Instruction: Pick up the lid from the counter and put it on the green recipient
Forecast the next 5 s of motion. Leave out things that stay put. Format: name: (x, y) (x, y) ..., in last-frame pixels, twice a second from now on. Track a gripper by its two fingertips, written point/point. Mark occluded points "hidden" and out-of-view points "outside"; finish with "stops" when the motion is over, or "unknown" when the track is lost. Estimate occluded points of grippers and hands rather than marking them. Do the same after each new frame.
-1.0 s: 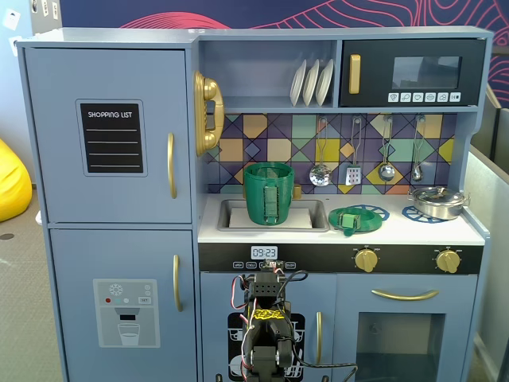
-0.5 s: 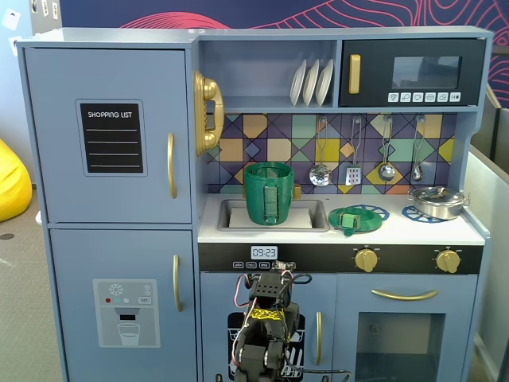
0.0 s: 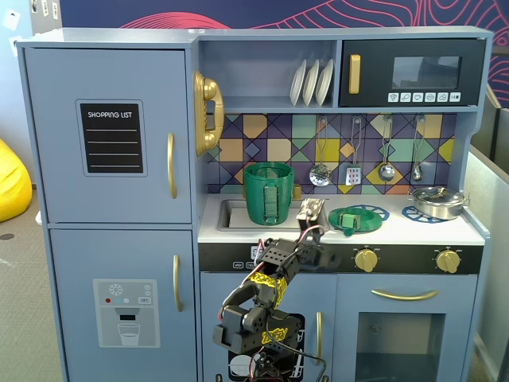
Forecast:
green plastic lid: (355, 220) (355, 220) (355, 220) (355, 220) (349, 190) (316, 171) (277, 157) (270, 164) (269, 167) stops
black robot gripper: (334, 255)/(319, 251) (354, 237)/(336, 237) (359, 223)/(340, 224) (357, 220)/(344, 221) (351, 190)/(339, 191) (322, 172)/(309, 172) (288, 159)/(273, 159) (282, 165)/(268, 165) (281, 167)/(266, 167) (285, 170)/(265, 170) (284, 171)/(263, 171)

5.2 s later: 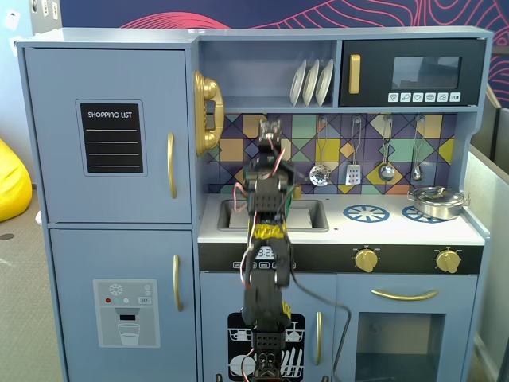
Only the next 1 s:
black robot gripper: (283, 171)/(262, 171) (281, 247)/(266, 247) (278, 277)/(271, 277)

